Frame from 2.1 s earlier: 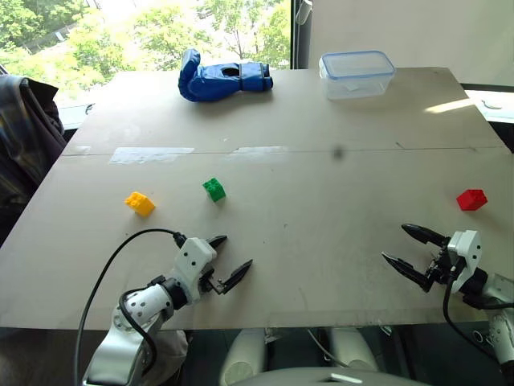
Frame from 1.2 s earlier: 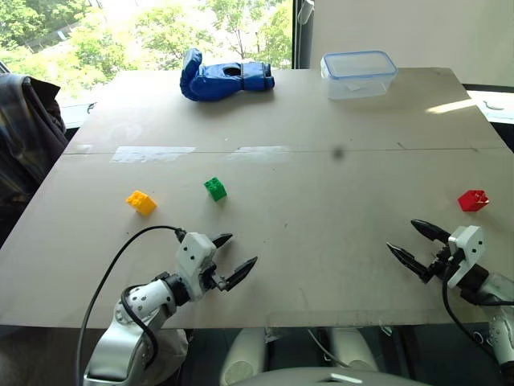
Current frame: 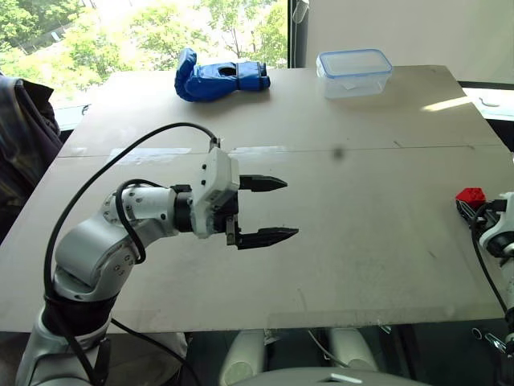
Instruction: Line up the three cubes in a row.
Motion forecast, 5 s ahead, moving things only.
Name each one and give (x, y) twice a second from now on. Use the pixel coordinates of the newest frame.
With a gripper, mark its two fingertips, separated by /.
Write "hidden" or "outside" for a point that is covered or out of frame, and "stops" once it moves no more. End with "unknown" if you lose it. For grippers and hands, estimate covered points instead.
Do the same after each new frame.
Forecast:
red toy cube: (471, 199) (375, 199) (352, 207) (344, 211) (344, 211) (344, 211) (346, 211) stops
left gripper: (288, 184)/(299, 231) (271, 198)/(280, 240) (269, 199)/(279, 242) (270, 203)/(279, 245) (268, 205)/(279, 248) (270, 205)/(280, 248) (229, 199)/(255, 222) (180, 191)/(222, 190) (189, 190)/(228, 189) (197, 189)/(230, 187) (208, 187)/(224, 187)
right gripper: (475, 199)/(456, 200) (381, 197)/(362, 203) (356, 203)/(343, 214) (345, 203)/(339, 222) (340, 199)/(339, 226) (345, 195)/(345, 227) (343, 178)/(339, 213) (337, 160)/(328, 197) stops

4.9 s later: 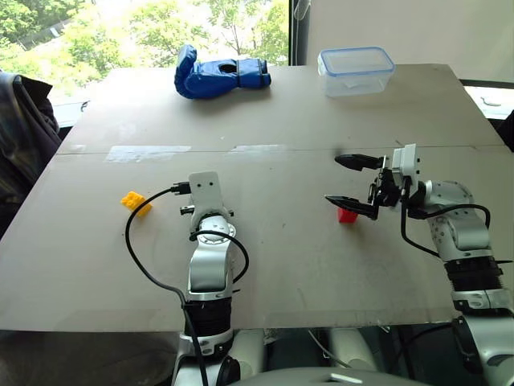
green toy cube: hidden (229, 180) (288, 209) (301, 214) (303, 212) (304, 209) stops
yellow toy cube: (138, 203) (138, 203) (136, 203) (136, 203) (136, 203) (136, 203) (136, 203) (140, 201) (140, 201) (140, 196) (140, 190)
left gripper: (204, 188)/(220, 187) (222, 184)/(238, 186) (285, 205)/(290, 219) (298, 207)/(300, 226) (296, 201)/(298, 226) (294, 196)/(296, 225) (236, 173)/(257, 200) (100, 227)/(147, 219) (119, 205)/(161, 201) (123, 201)/(159, 198) (126, 201)/(154, 198)
right gripper: (334, 158)/(324, 196) (340, 158)/(329, 195) (360, 178)/(353, 216) (365, 181)/(358, 220) (366, 180)/(359, 219) (367, 179)/(359, 219) (339, 162)/(333, 204) (305, 162)/(300, 203) stops

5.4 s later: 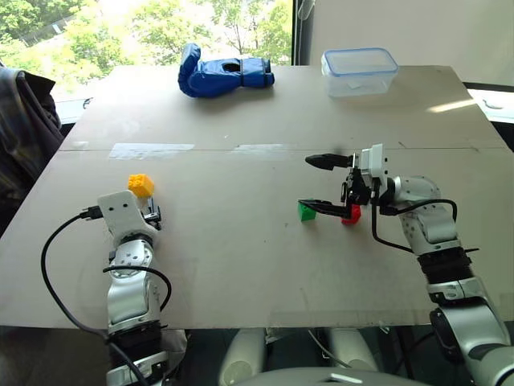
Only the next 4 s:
yellow toy cube: (140, 186) (140, 186) (140, 184) (167, 178) (236, 201) (269, 209) (272, 211) stops
left gripper: (128, 200)/(151, 197) (116, 192)/(158, 191) (130, 187)/(153, 187) (161, 181)/(178, 181) (231, 198)/(243, 209) (267, 202)/(271, 219) (264, 205)/(268, 229) (255, 210)/(260, 241) (248, 220)/(256, 255)
right gripper: (304, 158)/(298, 201) (305, 158)/(296, 197) (306, 159)/(296, 195) (331, 163)/(321, 198) (358, 187)/(353, 225) (372, 197)/(367, 235) (378, 202)/(372, 239) (383, 208)/(375, 243) (390, 216)/(380, 249)

